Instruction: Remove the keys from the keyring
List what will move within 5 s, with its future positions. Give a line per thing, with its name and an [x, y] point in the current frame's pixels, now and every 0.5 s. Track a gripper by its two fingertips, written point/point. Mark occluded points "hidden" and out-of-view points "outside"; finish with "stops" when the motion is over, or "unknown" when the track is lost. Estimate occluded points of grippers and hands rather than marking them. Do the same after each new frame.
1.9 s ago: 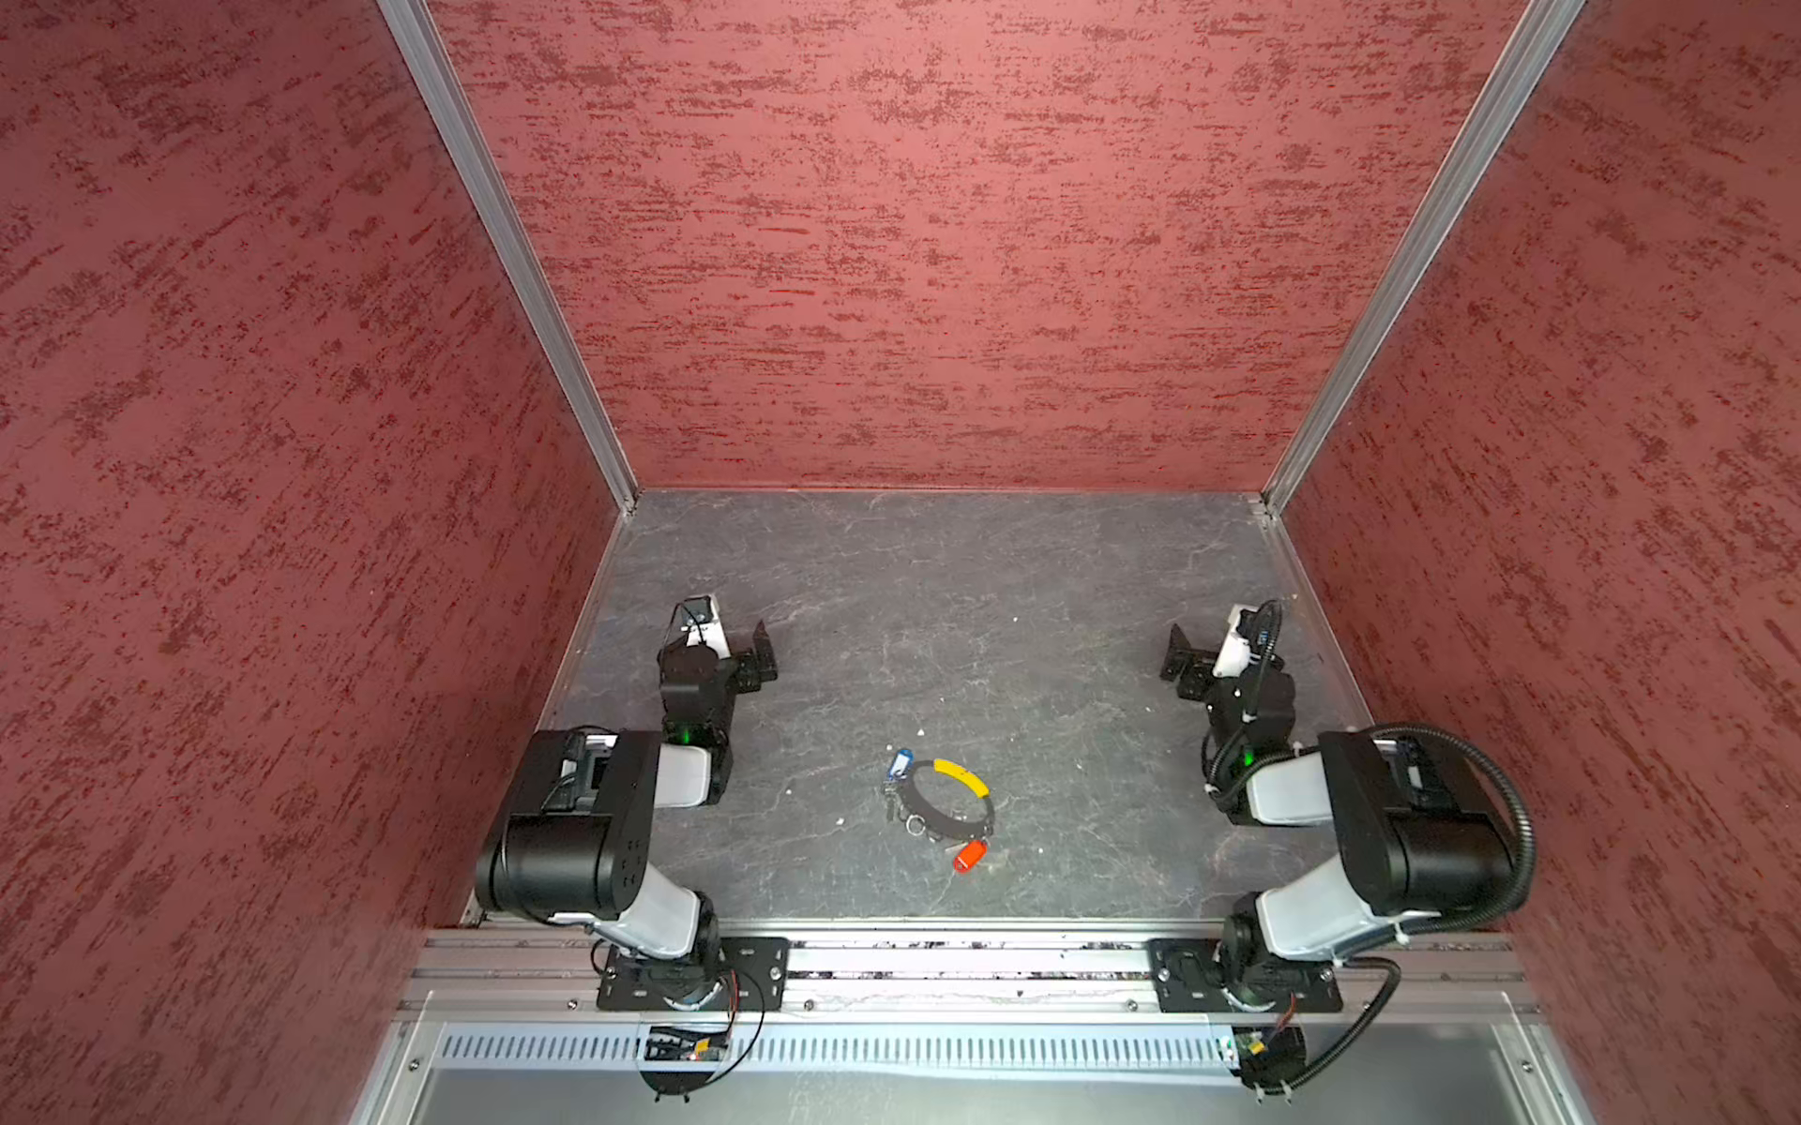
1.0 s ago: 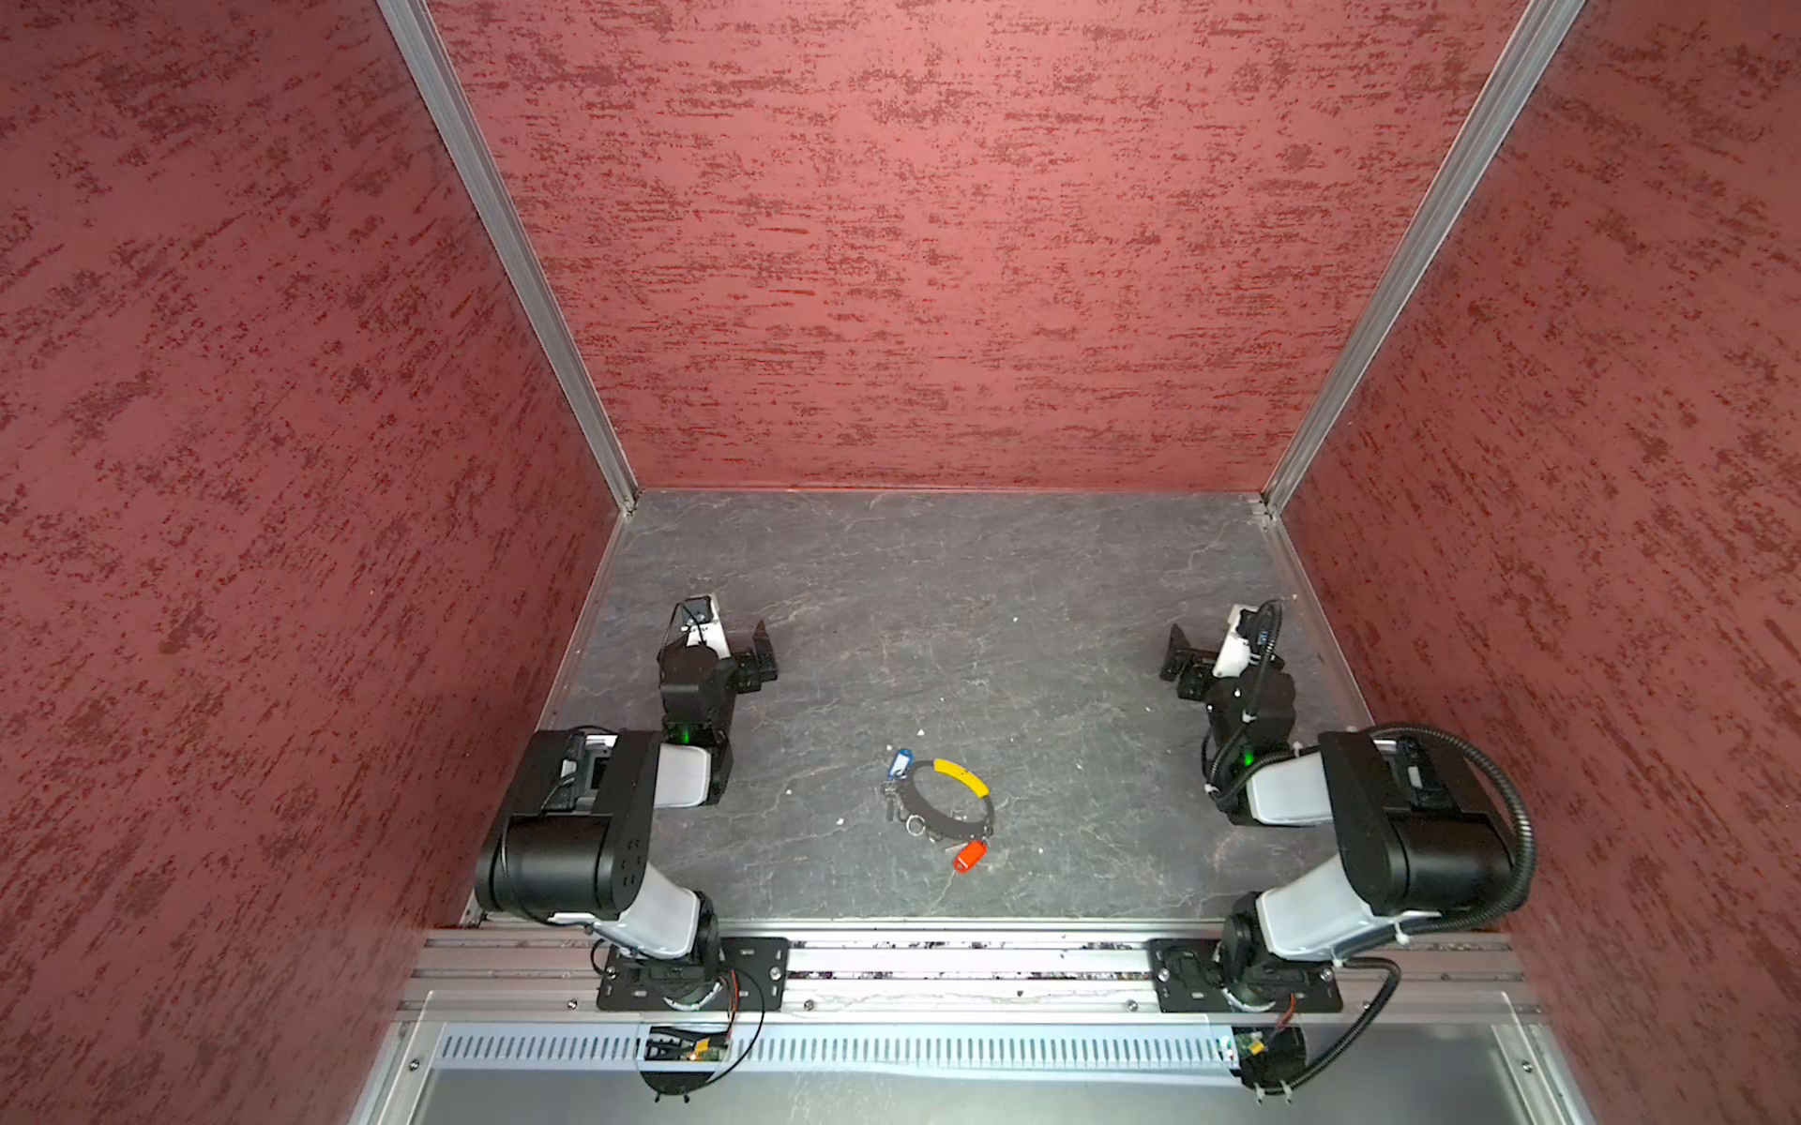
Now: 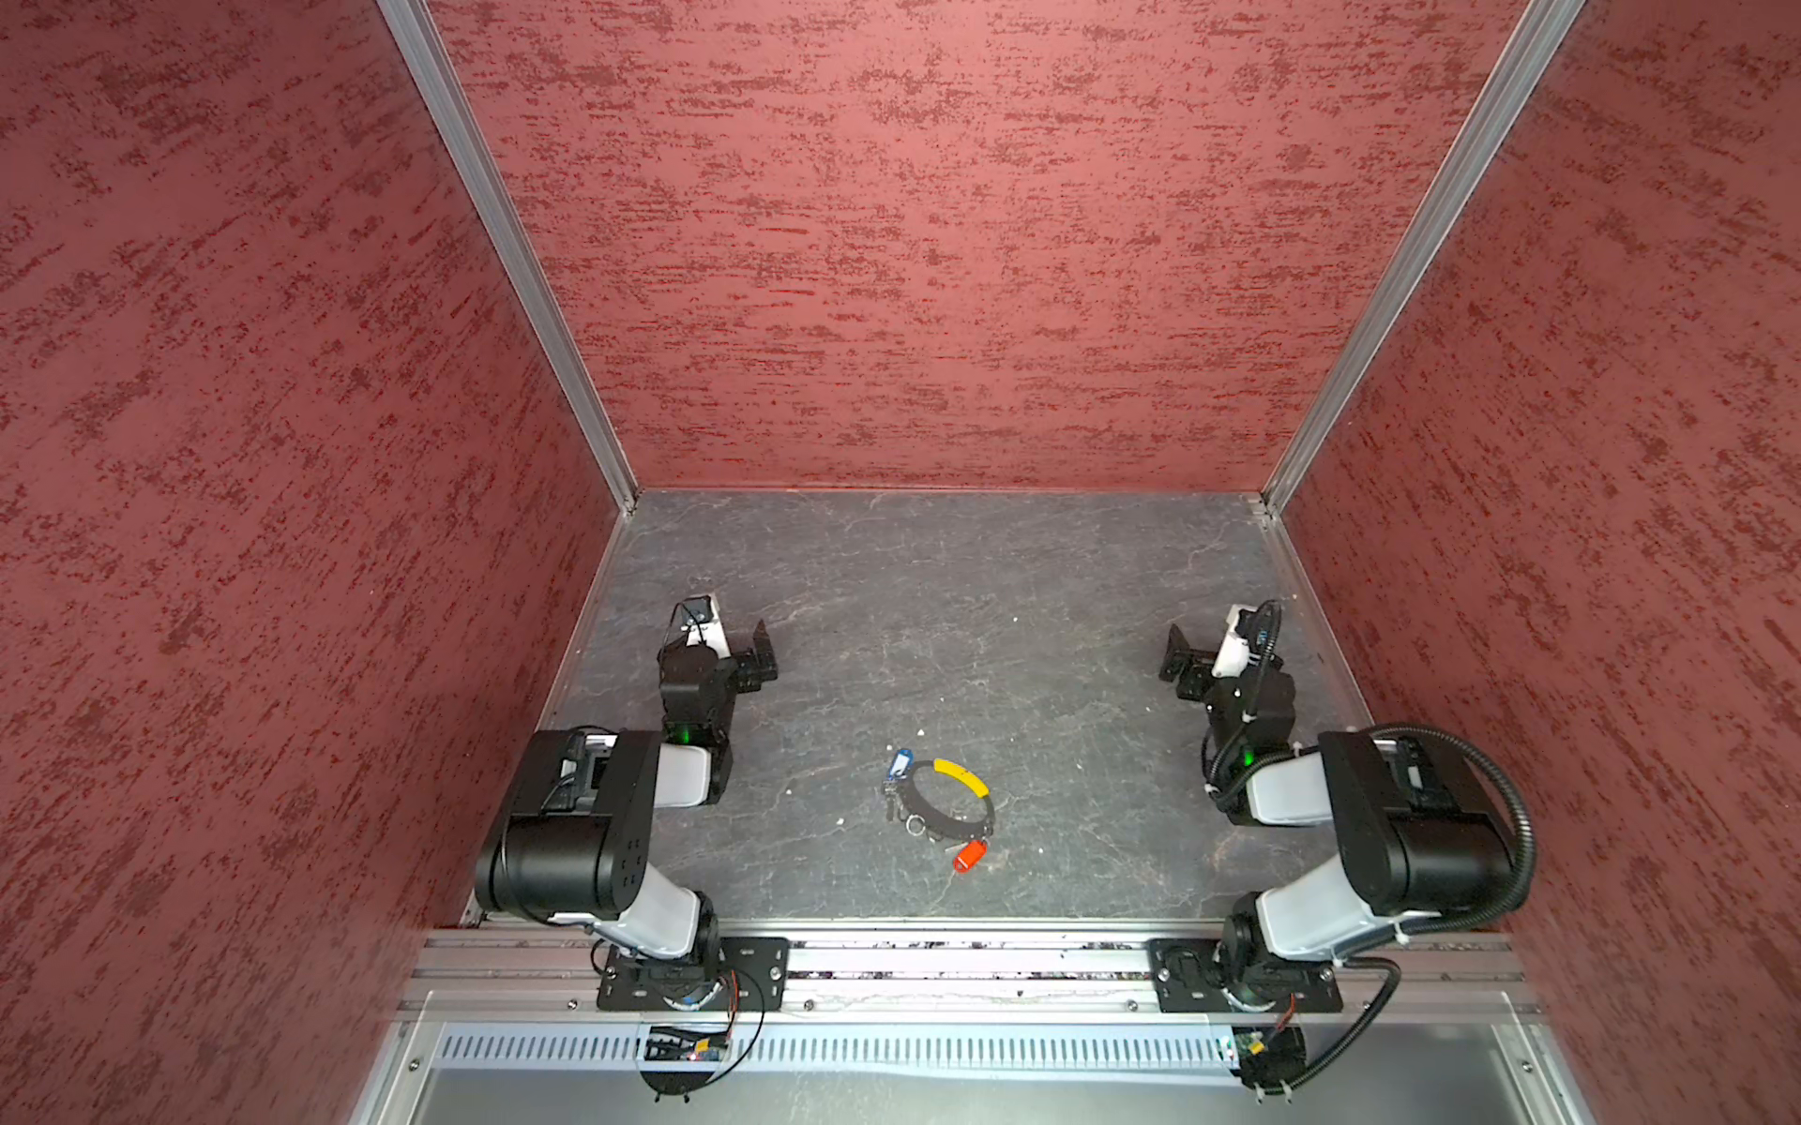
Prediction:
robot's left gripper: [694, 633]/[760, 624] [692, 633]/[758, 623] [671, 579]/[740, 557] [657, 613]/[680, 562] [740, 608]/[770, 568] [803, 685]/[852, 659] [798, 711]/[851, 689] [807, 718]/[859, 699] [812, 721]/[864, 702] stops
robot's right gripper: [1178, 627]/[1244, 638] [1178, 625]/[1243, 635] [1205, 573]/[1270, 601] [1183, 605]/[1225, 641] [1065, 677]/[1106, 695] [984, 755]/[1025, 760] [963, 770]/[988, 772] [977, 809]/[997, 807] [974, 816]/[989, 813] [984, 821]/[990, 820] [993, 807]/[993, 807]

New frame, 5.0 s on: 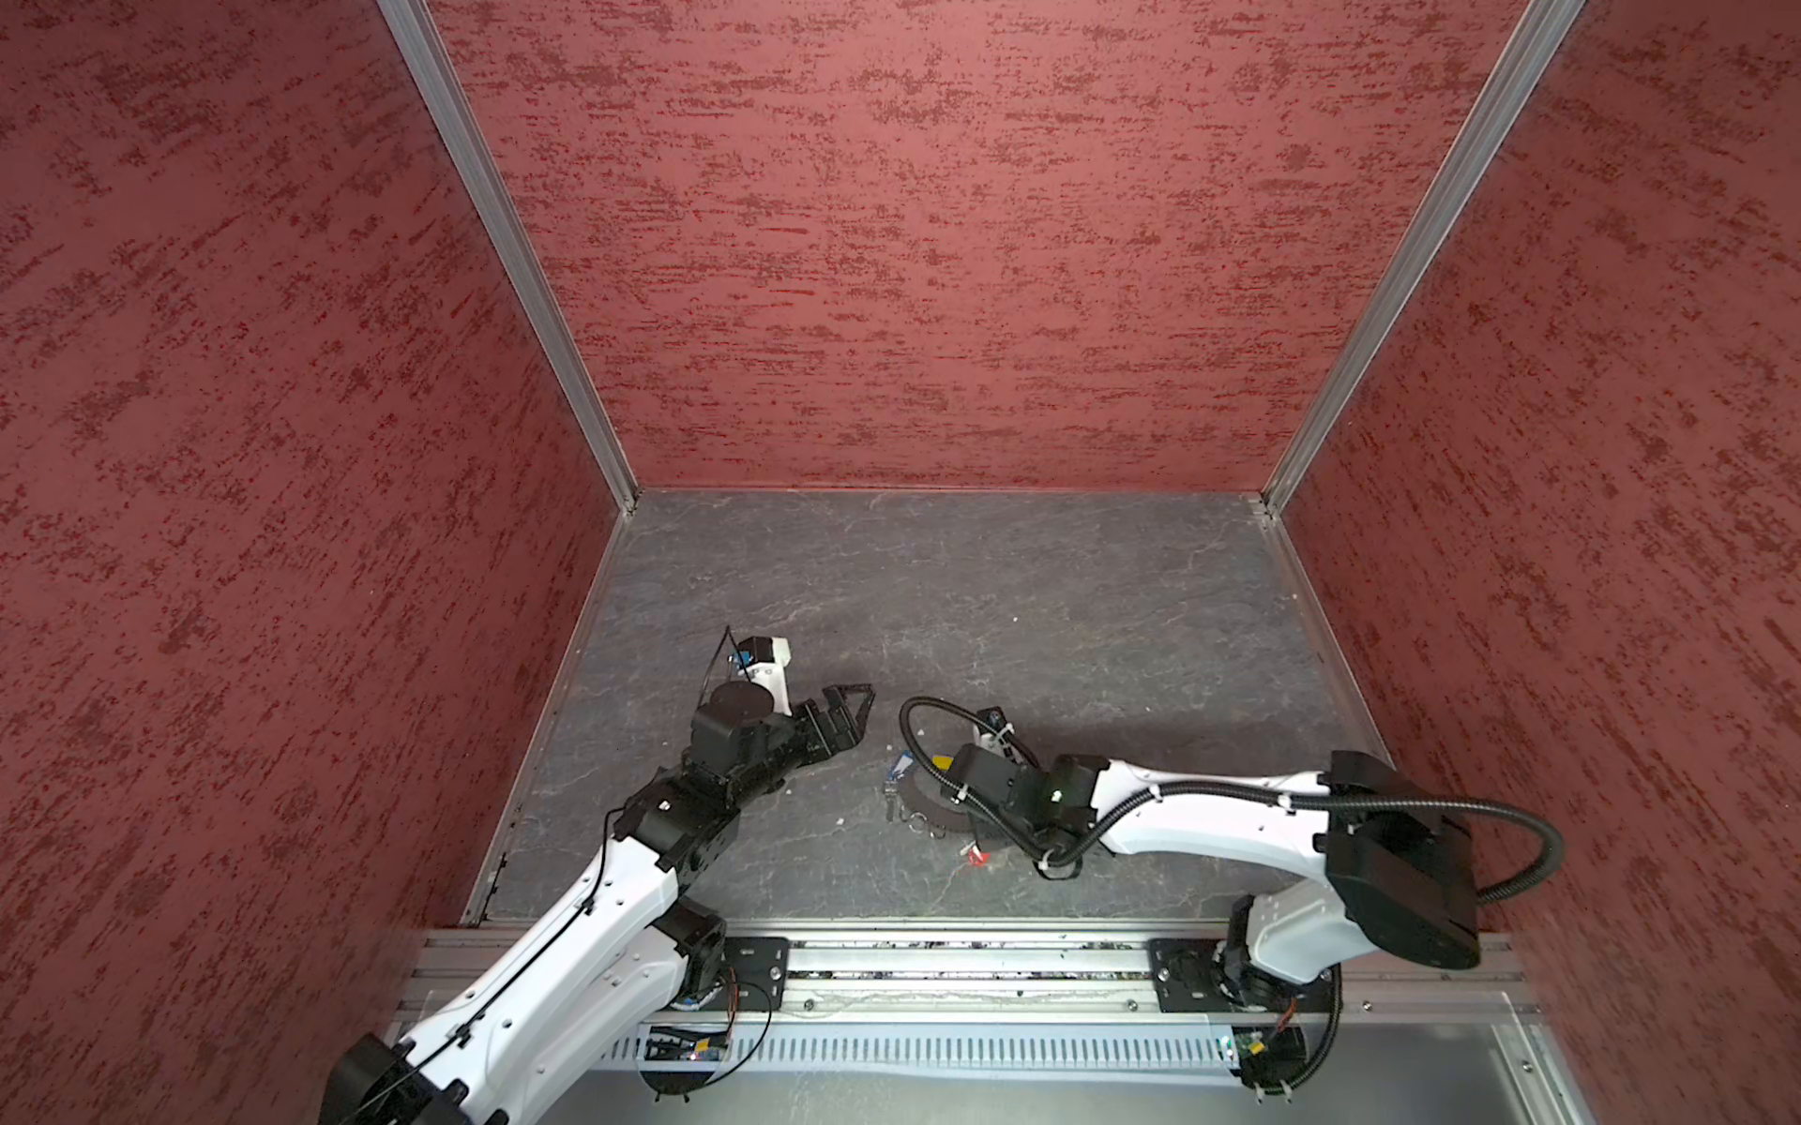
metal keyring with yellow grip: [940, 793] [949, 774] [958, 755] [966, 734] [968, 711] stops
red tagged key: [979, 855] [975, 810] [971, 765] [970, 720] [976, 686] [974, 686] [970, 693] [971, 692] [965, 685] stops
blue tagged key: [898, 768] [920, 773] [942, 778] [959, 776] [957, 754] [957, 754] [960, 742] [966, 748] [960, 748] [951, 737] [946, 737]
robot's left gripper: [819, 709]/[872, 692] [847, 690]/[892, 686] [903, 679]/[920, 690] [945, 662]/[949, 670] stops
robot's right gripper: [993, 807]/[993, 807] [972, 741]/[972, 741] [977, 696]/[977, 696] [975, 690]/[975, 690] [986, 662]/[986, 662] [979, 662]/[979, 662] [981, 652]/[981, 652] [978, 647]/[978, 647] [1012, 633]/[1024, 601] [1001, 642]/[1013, 613] [990, 669]/[1000, 641]

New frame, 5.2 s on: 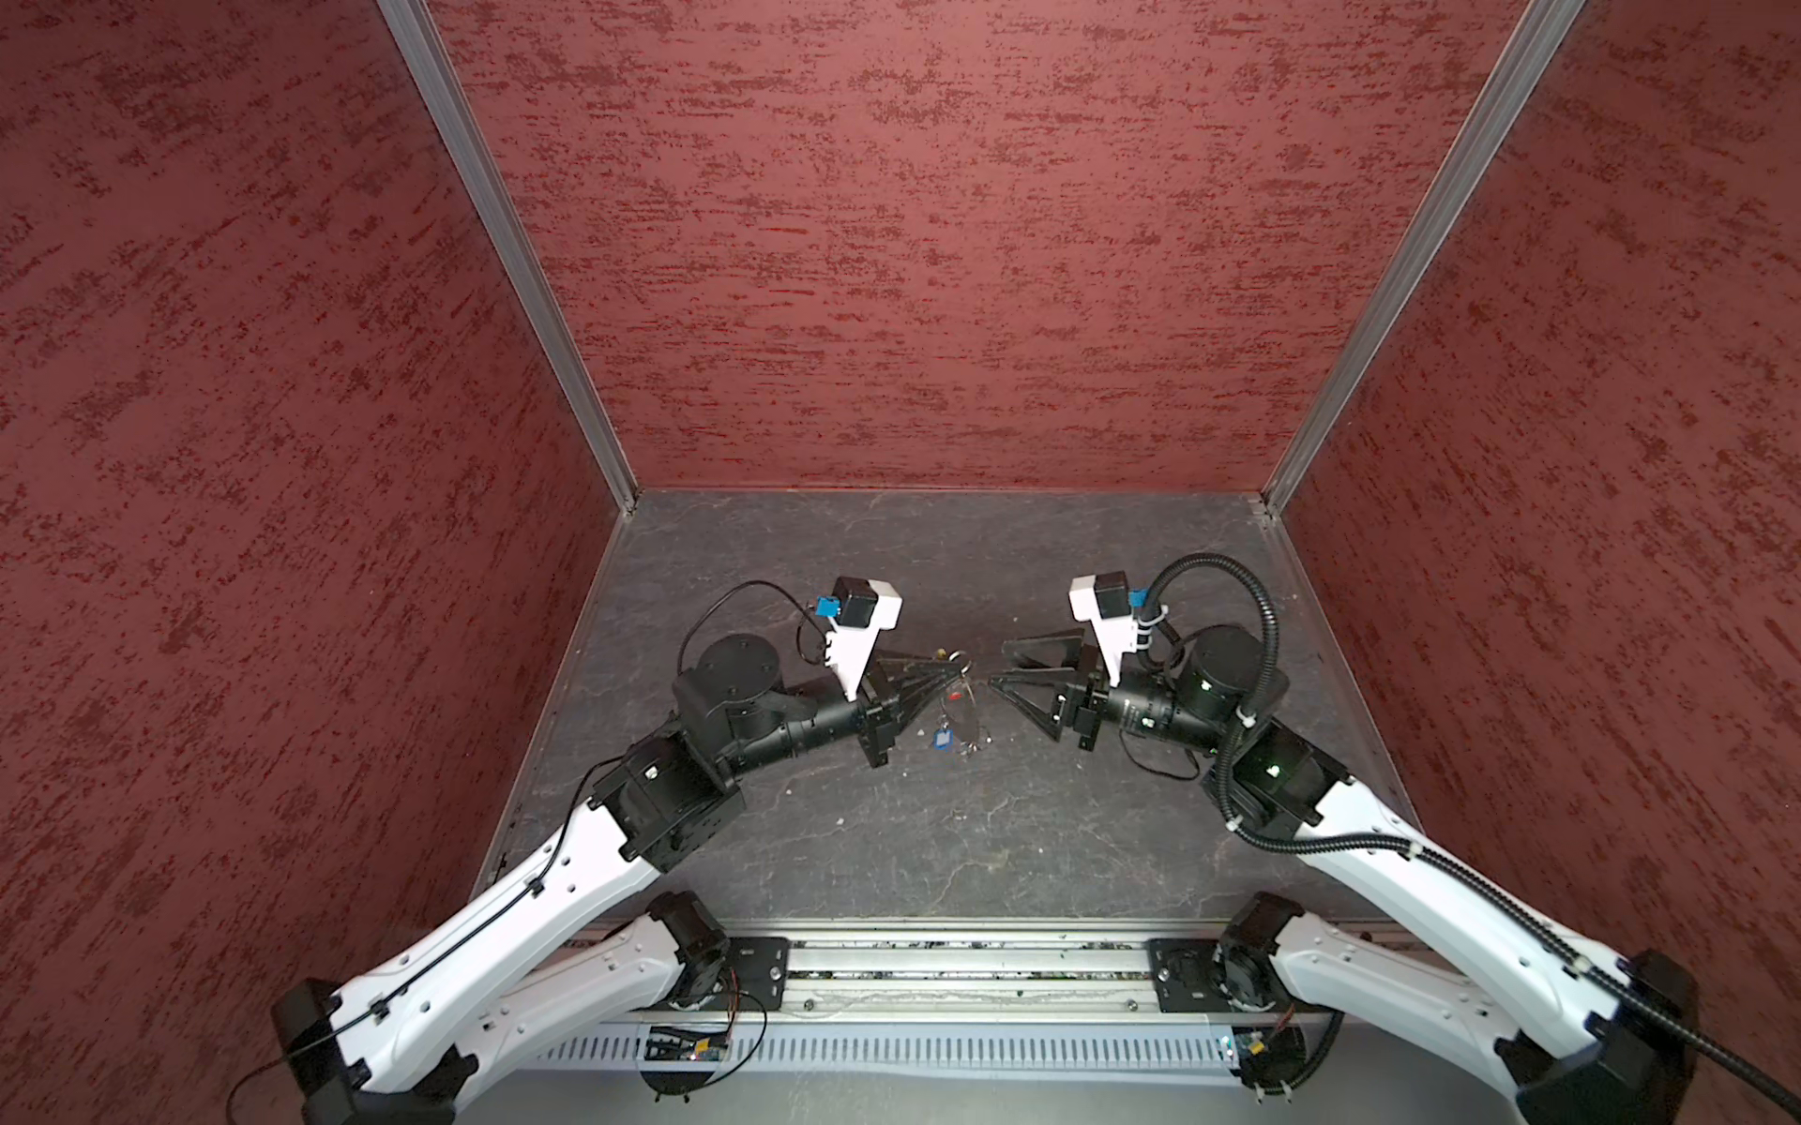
metal keyring with yellow grip: [957, 712] [931, 692] [925, 677] [941, 700] [960, 729] [960, 731] [946, 703] [957, 728] [965, 728] [948, 714] [956, 729]
blue tagged key: [943, 740] [903, 731] [898, 710] [925, 743] [954, 783] [954, 785] [943, 745] [951, 773] [968, 779] [920, 734] [947, 768]
robot's left gripper: [957, 668]/[958, 669] [933, 650]/[933, 650] [935, 649]/[935, 649] [945, 659]/[945, 660] [946, 667]/[946, 668] [951, 679]/[951, 680] [953, 682]/[953, 683] [951, 681]/[951, 682] [921, 649]/[932, 677] [944, 680]/[949, 700] [954, 692]/[956, 700]
robot's right gripper: [991, 676]/[1003, 648] [996, 672]/[1012, 647] [996, 672]/[1012, 647] [991, 678]/[1006, 652] [992, 675]/[995, 648] [982, 678]/[980, 653] [962, 684]/[957, 662] [959, 676]/[959, 671] [968, 679]/[968, 679] stops

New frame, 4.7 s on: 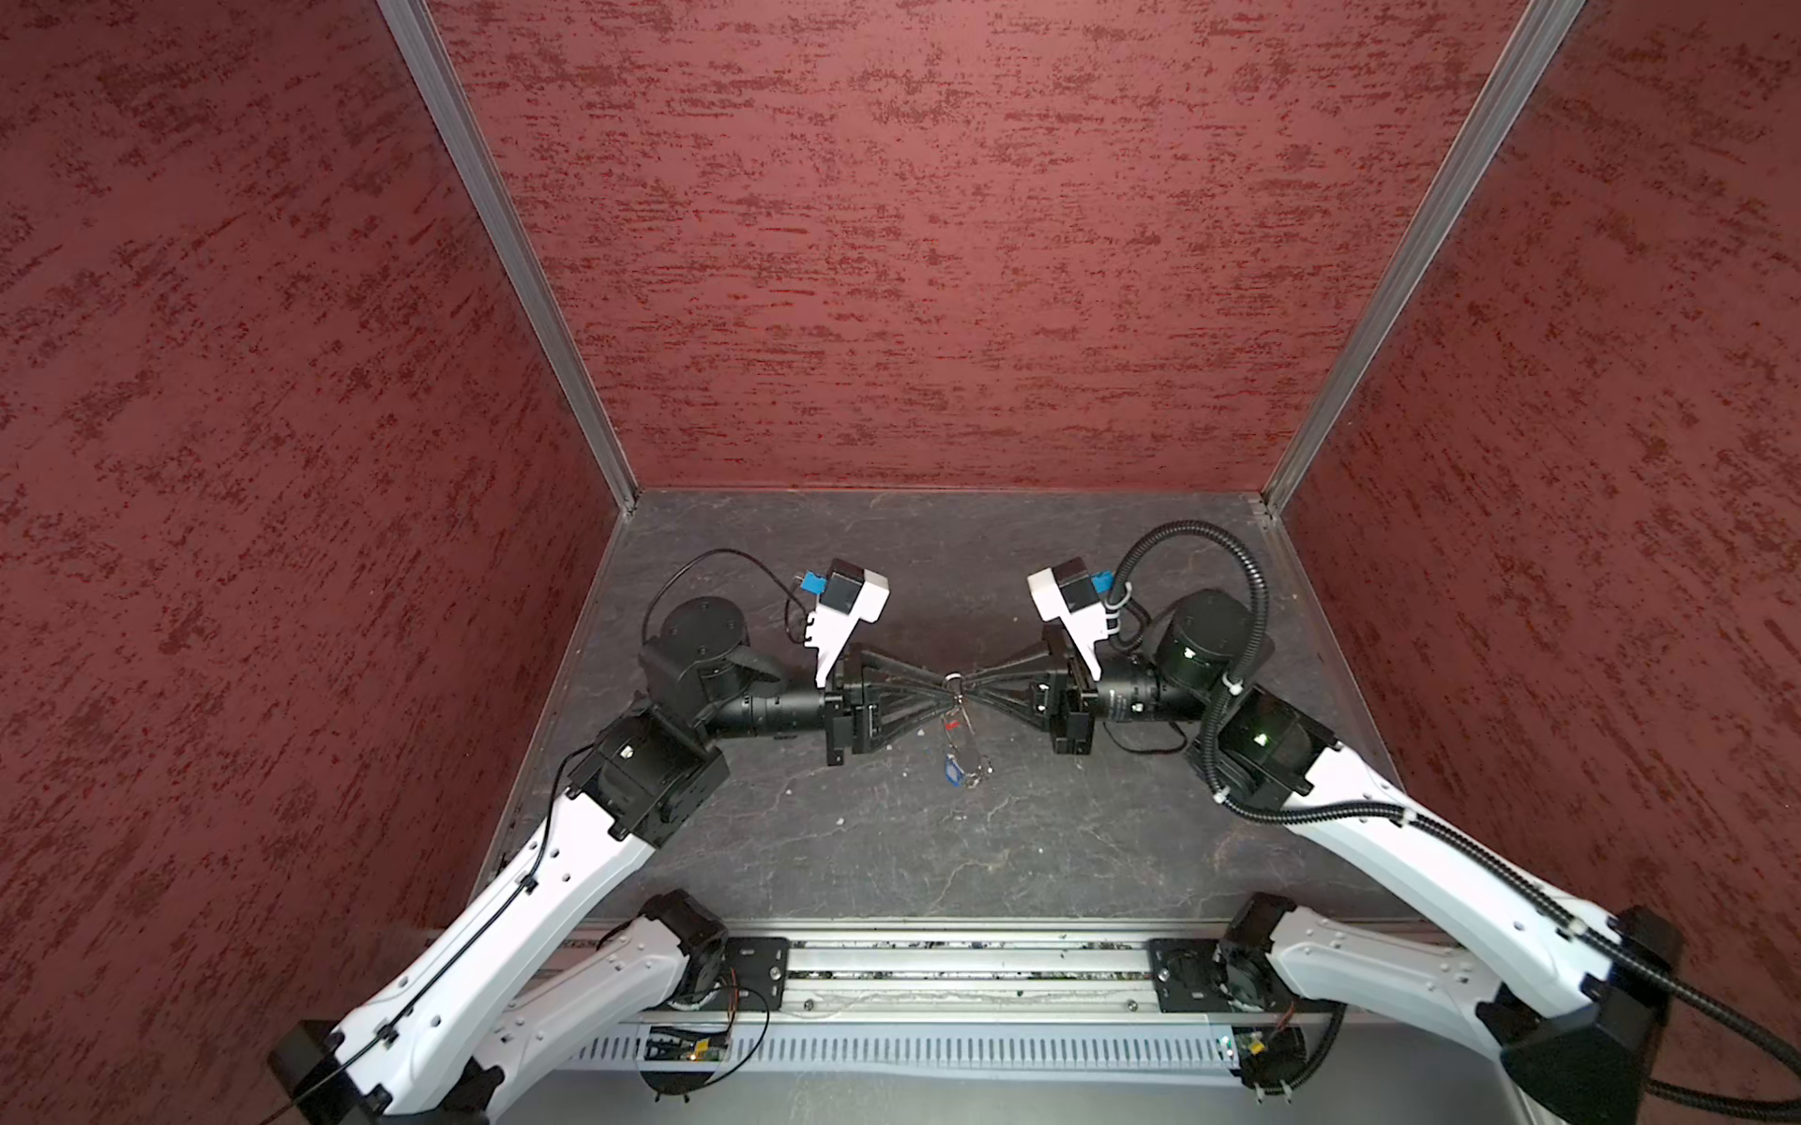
robot's right gripper: [962, 686]/[962, 686] [962, 688]/[962, 688] [976, 692]/[978, 659] [969, 708]/[970, 673] [955, 724]/[954, 691] [945, 724]/[944, 705] [945, 713]/[945, 713] [963, 706]/[963, 705] stops

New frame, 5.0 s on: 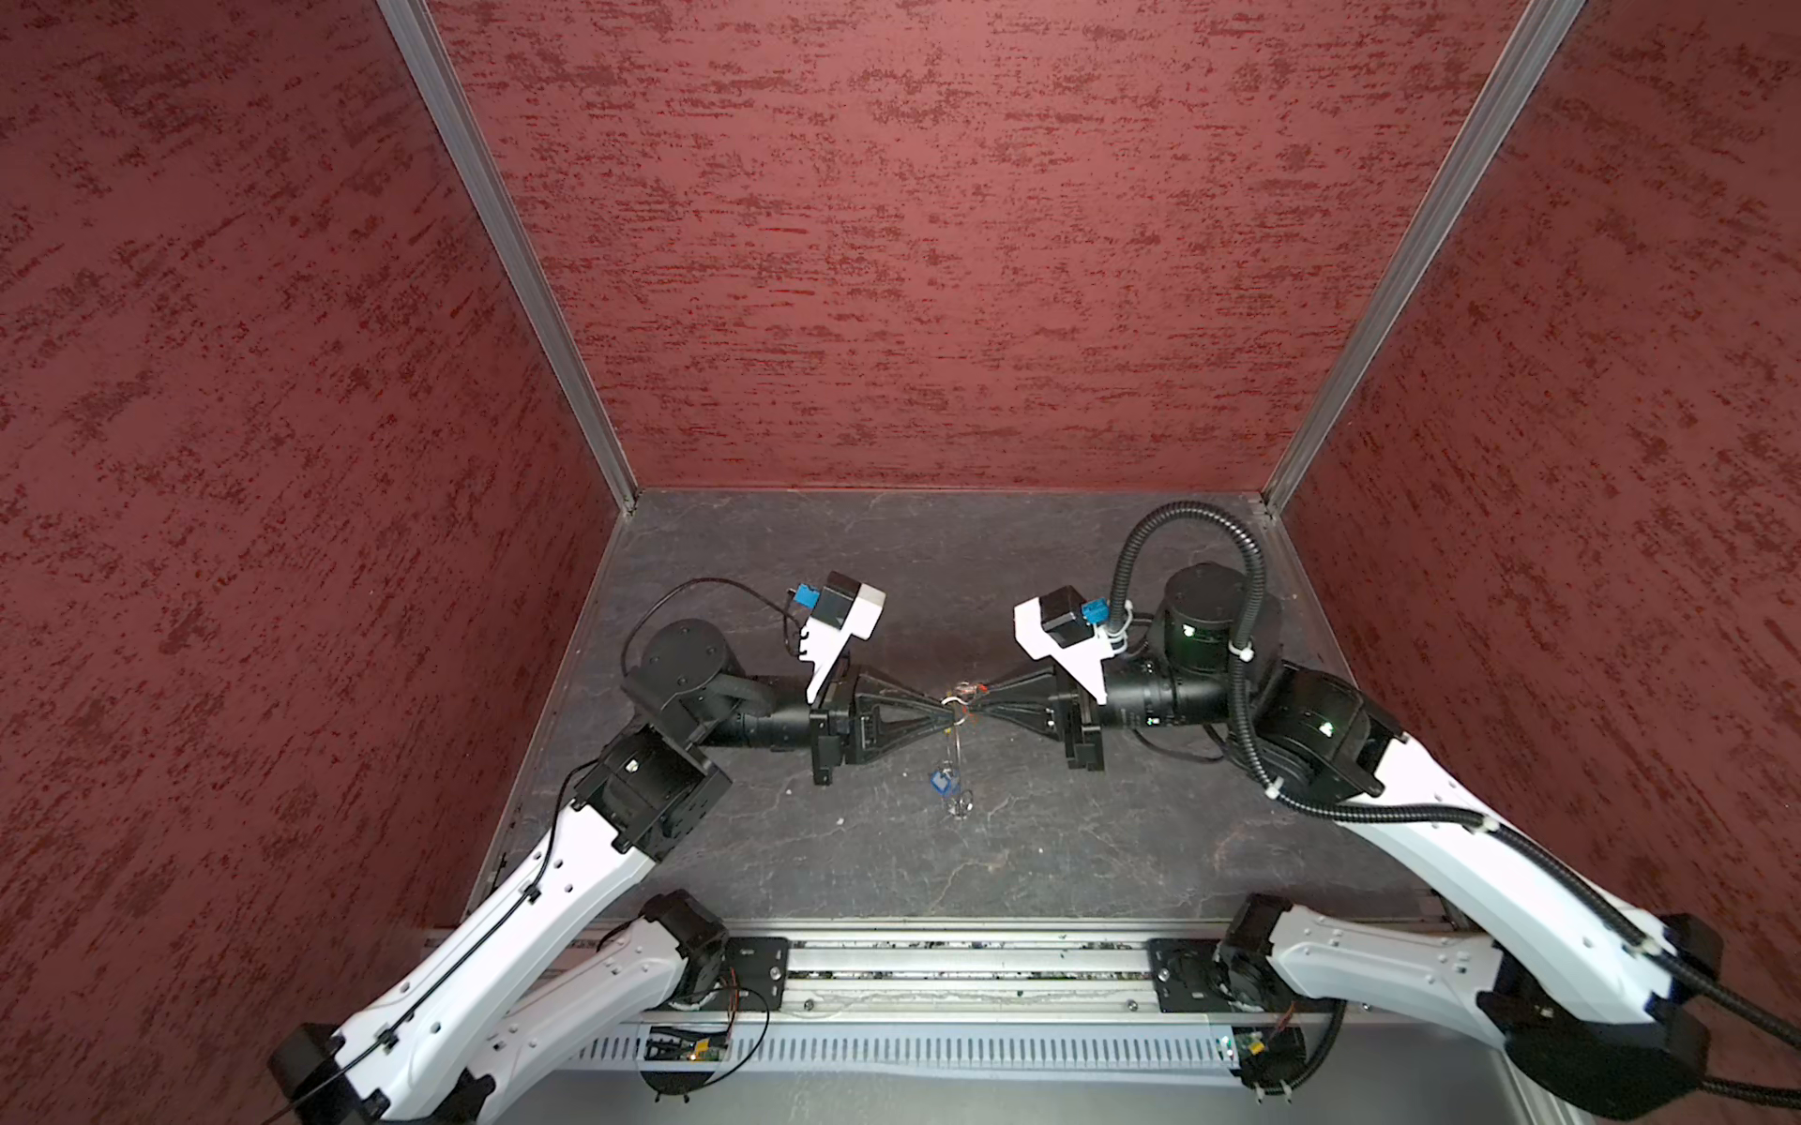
red tagged key: [971, 692] [964, 692] [960, 696] [953, 700] [948, 710] [943, 722] [941, 728] [944, 723] [940, 709] [943, 715] [934, 722]
blue tagged key: [940, 785] [940, 794] [960, 814] [970, 841] [955, 832] [936, 813] [915, 792] [910, 790] [917, 786] [916, 803] [928, 776]
robot's left gripper: [952, 720]/[952, 721] [952, 717]/[952, 717] [949, 714]/[949, 715] [938, 700]/[938, 701] [931, 703]/[931, 703] [936, 712]/[936, 712] [935, 715]/[935, 715] [930, 716]/[930, 717] [924, 694]/[924, 695] stops
robot's right gripper: [969, 698]/[969, 698] [962, 694]/[962, 693] [955, 700]/[955, 700] [942, 714]/[942, 714] [940, 724]/[940, 724] [938, 735]/[938, 734] [932, 744]/[933, 743] [932, 757]/[938, 729] [991, 712]/[1009, 664] [960, 692]/[956, 641] [941, 703]/[933, 657]

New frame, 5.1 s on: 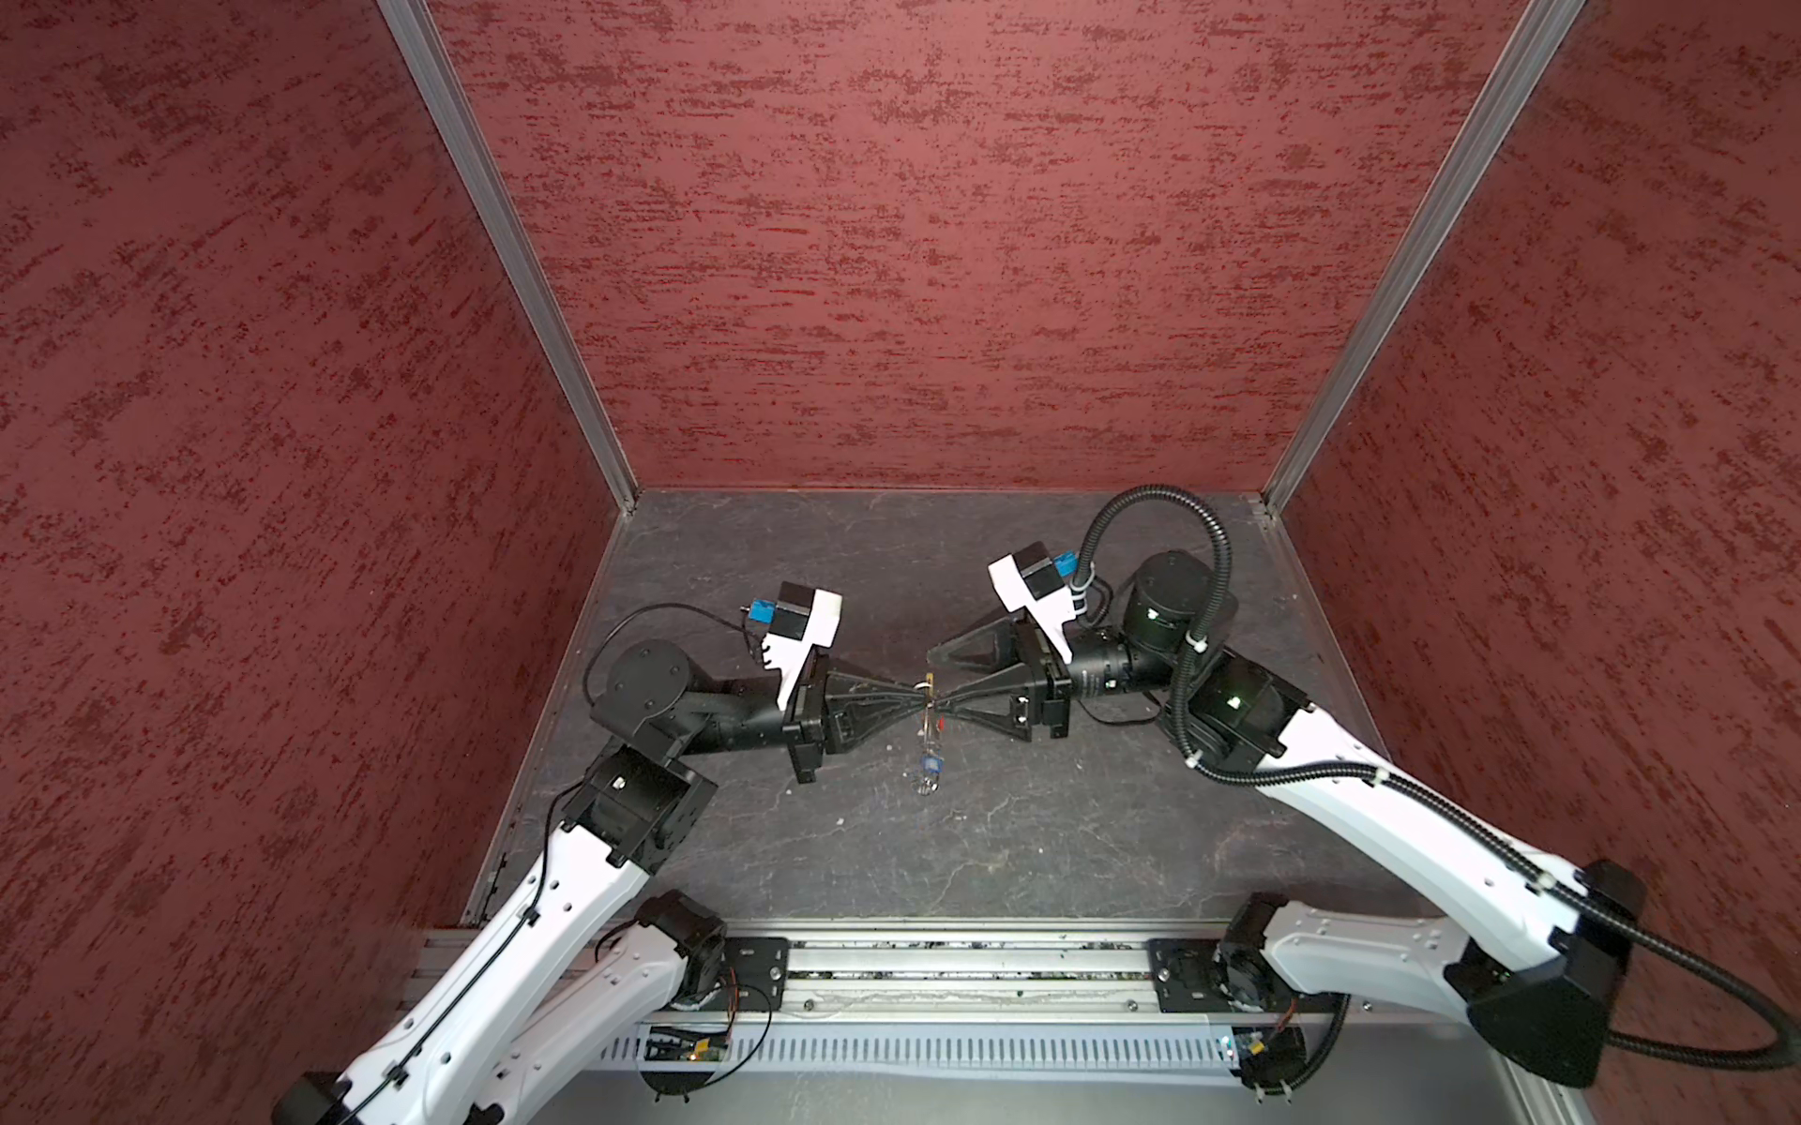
blue tagged key: [931, 768] [926, 762] [914, 774] [914, 772] [928, 766] [943, 773] [957, 783] [961, 791] [960, 786] [948, 782] [937, 771]
robot's left gripper: [923, 697]/[923, 698] [922, 690]/[922, 690] [920, 686]/[920, 687] [918, 682]/[918, 682] [917, 679]/[918, 680] [905, 658]/[914, 694] [931, 676]/[933, 695] [936, 689]/[938, 703] stops
robot's right gripper: [936, 704]/[928, 660] [929, 700]/[923, 667] [926, 684]/[924, 666] [925, 682]/[924, 670] [923, 679]/[923, 679] [930, 689]/[930, 689] [948, 702]/[948, 702] [950, 709]/[950, 709] [950, 702]/[950, 702] [950, 701]/[950, 701] [951, 705]/[955, 669]

